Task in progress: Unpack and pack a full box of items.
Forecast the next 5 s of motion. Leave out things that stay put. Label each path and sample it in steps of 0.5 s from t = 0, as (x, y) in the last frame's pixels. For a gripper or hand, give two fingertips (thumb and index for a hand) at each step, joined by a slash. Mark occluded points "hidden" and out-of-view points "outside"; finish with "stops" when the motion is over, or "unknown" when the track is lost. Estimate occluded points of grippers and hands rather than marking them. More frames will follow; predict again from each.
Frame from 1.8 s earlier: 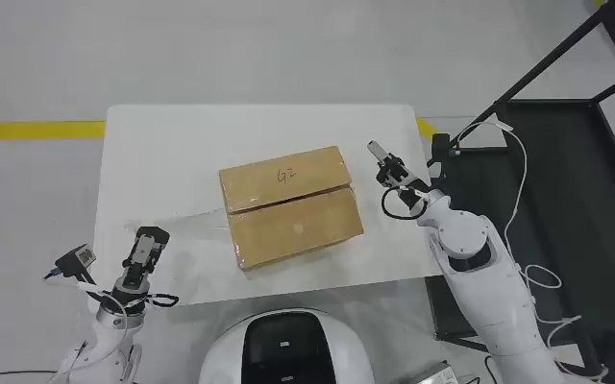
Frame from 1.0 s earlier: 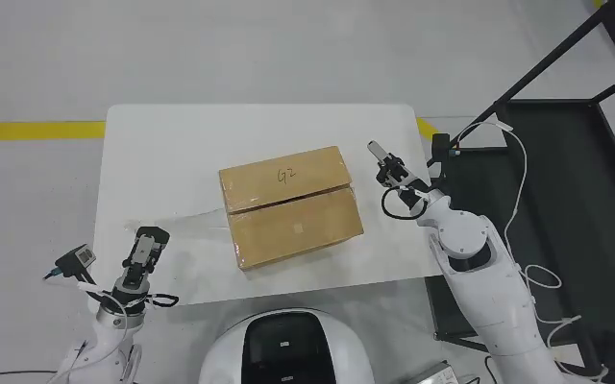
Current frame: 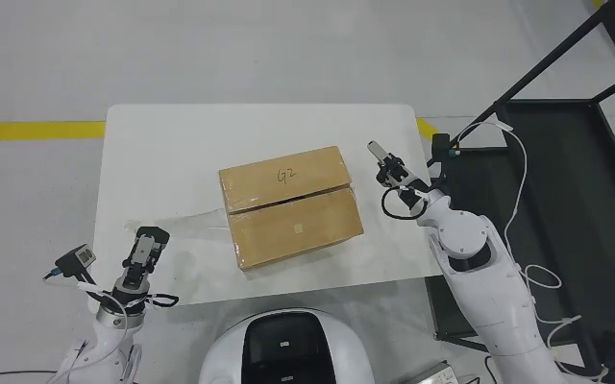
robot's right gripper: (370, 142)/(381, 167) (368, 143)/(380, 168) (348, 190)/(357, 200) (353, 193)/(361, 200) (348, 199)/(357, 200) (347, 193)/(352, 192) (350, 195)/(348, 199) (344, 197)/(342, 202) (360, 205)/(340, 209) (353, 244)/(334, 241) (343, 270)/(333, 263)

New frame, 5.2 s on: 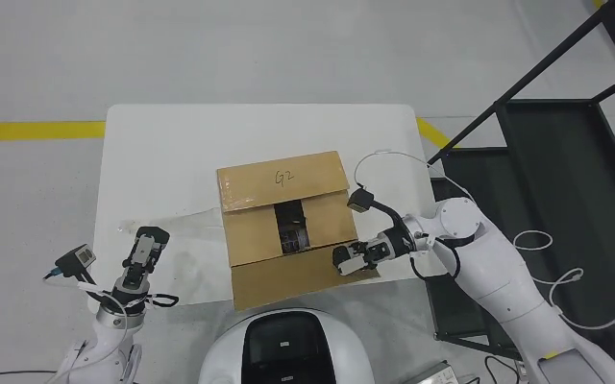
robot's left gripper: (158, 224)/(148, 239) (158, 224)/(148, 239) (158, 224)/(148, 239) (158, 224)/(148, 239) (158, 224)/(148, 239) (158, 224)/(148, 239) (158, 224)/(148, 239) (167, 222)/(155, 241) (210, 224)/(195, 257) (226, 224)/(214, 257) (226, 224)/(215, 256)
robot's right gripper: (343, 271)/(333, 263) (329, 294)/(324, 284) (291, 314)/(302, 292) (271, 319)/(290, 287) (257, 310)/(279, 278) (257, 316)/(276, 284) (306, 276)/(306, 259) (376, 234)/(356, 237) stops

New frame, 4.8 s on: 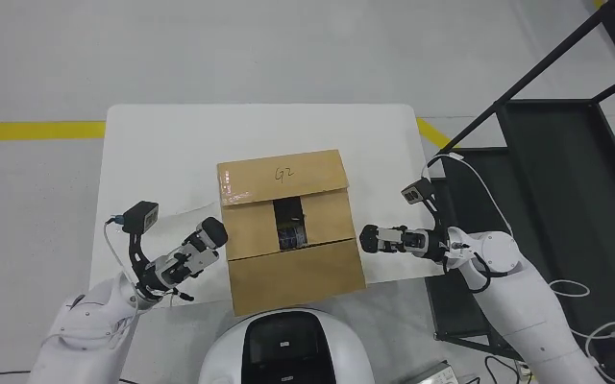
robot's left gripper: (226, 224)/(214, 257) (236, 213)/(240, 225) (247, 210)/(245, 209) (240, 172)/(229, 166) (247, 154)/(232, 145) (247, 154)/(232, 145) (227, 127)/(221, 112) (226, 125)/(240, 106) (221, 139)/(238, 123) (183, 106)/(173, 87) (136, 125)/(108, 111)

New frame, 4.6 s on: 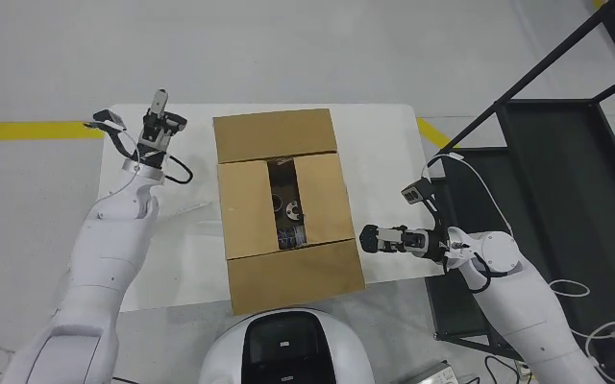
robot's left gripper: (178, 111)/(162, 92) (124, 128)/(97, 114) (120, 146)/(93, 131) (120, 146)/(93, 131) (120, 146)/(93, 131) (120, 146)/(93, 131) (120, 146)/(93, 131) (120, 146)/(93, 131) (119, 146)/(91, 131) (127, 145)/(92, 135) (168, 164)/(148, 159)
robot's right gripper: (380, 233)/(358, 237) (380, 233)/(358, 237) (380, 233)/(358, 237) (311, 223)/(321, 227) (284, 230)/(305, 232) (280, 234)/(301, 234) (250, 237)/(283, 233) (237, 236)/(263, 233) (198, 243)/(220, 238) (156, 269)/(191, 253) (173, 261)/(203, 247)

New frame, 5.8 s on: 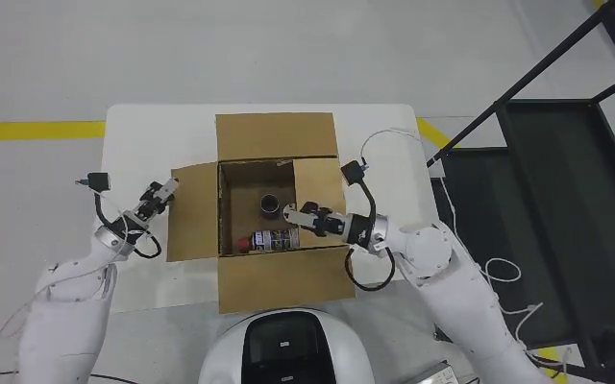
robot's left gripper: (169, 185)/(176, 182) (199, 183)/(202, 182) (218, 189)/(226, 190) (196, 180)/(206, 182) (220, 190)/(235, 195) (210, 177)/(217, 179) (234, 157)/(242, 173) (221, 154)/(237, 166) (188, 175)/(211, 178) (211, 177)/(234, 183) (202, 141)/(211, 151)
robot's right gripper: (288, 217)/(298, 212) (302, 218)/(310, 215) (308, 217)/(316, 214) (306, 219)/(313, 216) (305, 218)/(312, 217) (303, 219)/(311, 218) (317, 223)/(322, 219) (325, 233)/(328, 230) (314, 232)/(319, 228) (310, 232)/(317, 229) (308, 233)/(315, 230)

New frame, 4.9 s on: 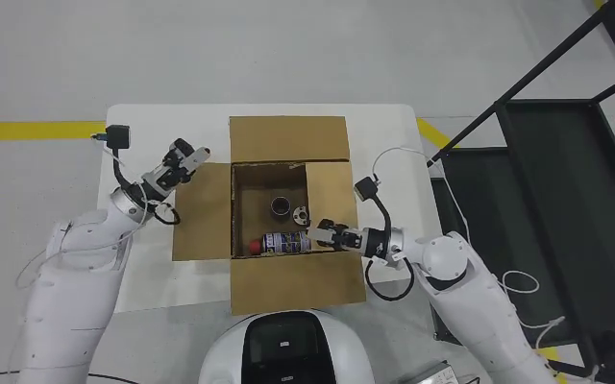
robot's left gripper: (195, 144)/(207, 153) (260, 157)/(275, 169) (287, 177)/(311, 190) (287, 176)/(311, 189) (298, 178)/(328, 183) (310, 175)/(339, 175) (332, 167)/(350, 167) (353, 178)/(370, 179) (330, 162)/(344, 162) (288, 166)/(294, 175) (243, 174)/(234, 186)
robot's right gripper: (308, 233)/(315, 230) (319, 233)/(324, 229) (332, 237)/(336, 233) (331, 236)/(335, 232) (329, 269)/(333, 258) (321, 283)/(327, 269) (306, 296)/(315, 278) (312, 266)/(325, 259) (352, 235)/(361, 241) (377, 209)/(382, 222) (351, 208)/(372, 223)

